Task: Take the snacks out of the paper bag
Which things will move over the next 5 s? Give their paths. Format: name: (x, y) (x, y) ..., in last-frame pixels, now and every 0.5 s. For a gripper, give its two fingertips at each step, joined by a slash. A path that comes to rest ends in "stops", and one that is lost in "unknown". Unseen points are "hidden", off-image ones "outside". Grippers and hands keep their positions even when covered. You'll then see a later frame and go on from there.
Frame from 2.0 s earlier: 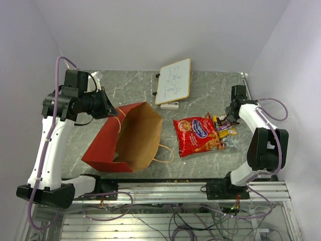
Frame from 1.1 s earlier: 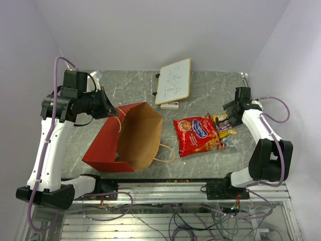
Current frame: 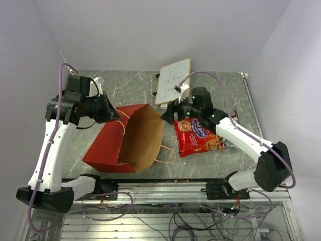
red paper bag: (126, 140) (126, 140) (126, 139) (123, 130) stops
robot's left gripper: (121, 117)/(121, 117) (121, 117)/(121, 117) (120, 116)/(120, 116) (118, 105)/(118, 105) (116, 127)/(116, 127) (120, 126)/(120, 126) (120, 124)/(120, 124) (120, 122)/(120, 122) (120, 118)/(120, 118) (122, 118)/(122, 118) (124, 117)/(124, 117)
robot's right gripper: (161, 117)/(170, 110) (148, 114)/(151, 105) (150, 105)/(150, 104) (153, 117)/(154, 116) (153, 119)/(155, 117) (158, 128)/(167, 109) (152, 138)/(156, 116) (136, 158)/(134, 142) (118, 154)/(117, 140) (112, 147)/(111, 135) (106, 144)/(104, 130)

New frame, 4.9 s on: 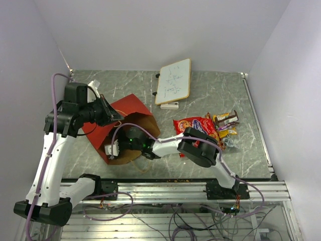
red paper bag: (121, 130) (121, 132) (120, 132) (121, 132) (124, 131) (125, 134) (125, 133) (125, 127) (123, 124) (114, 126) (108, 127)
silver snack packet: hidden hidden hidden hidden hidden hidden (139, 121) (171, 87) (198, 69) (210, 95) (216, 108)
robot's left gripper: (123, 117)/(123, 117) (126, 117)/(126, 117) (127, 118)/(127, 118) (124, 121)/(124, 121) (120, 118)/(120, 118) (125, 110)/(125, 110) (129, 105)/(129, 105) (117, 98)/(117, 98) (100, 107)/(100, 106) (87, 113)/(90, 110) (70, 114)/(87, 100)
robot's right gripper: (108, 145)/(106, 132) (103, 143)/(100, 128) (96, 137)/(95, 125) (96, 129)/(96, 127) (108, 129)/(108, 128) (111, 140)/(111, 139) (137, 133)/(137, 132) (162, 77)/(163, 77) (201, 67)/(202, 67) (215, 93)/(216, 94) (213, 103)/(214, 103)

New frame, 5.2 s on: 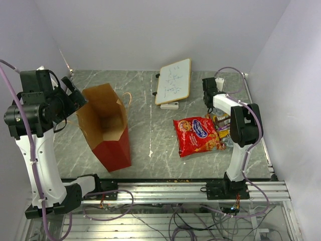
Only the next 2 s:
robot's left gripper: (68, 113)/(86, 100) (77, 108)/(96, 100) (96, 104)/(115, 104) (89, 87)/(107, 87) (87, 84)/(104, 83)
robot's right gripper: (213, 104)/(215, 105) (200, 102)/(217, 104) (197, 104)/(218, 104) (225, 79)/(245, 83) (232, 78)/(251, 84)

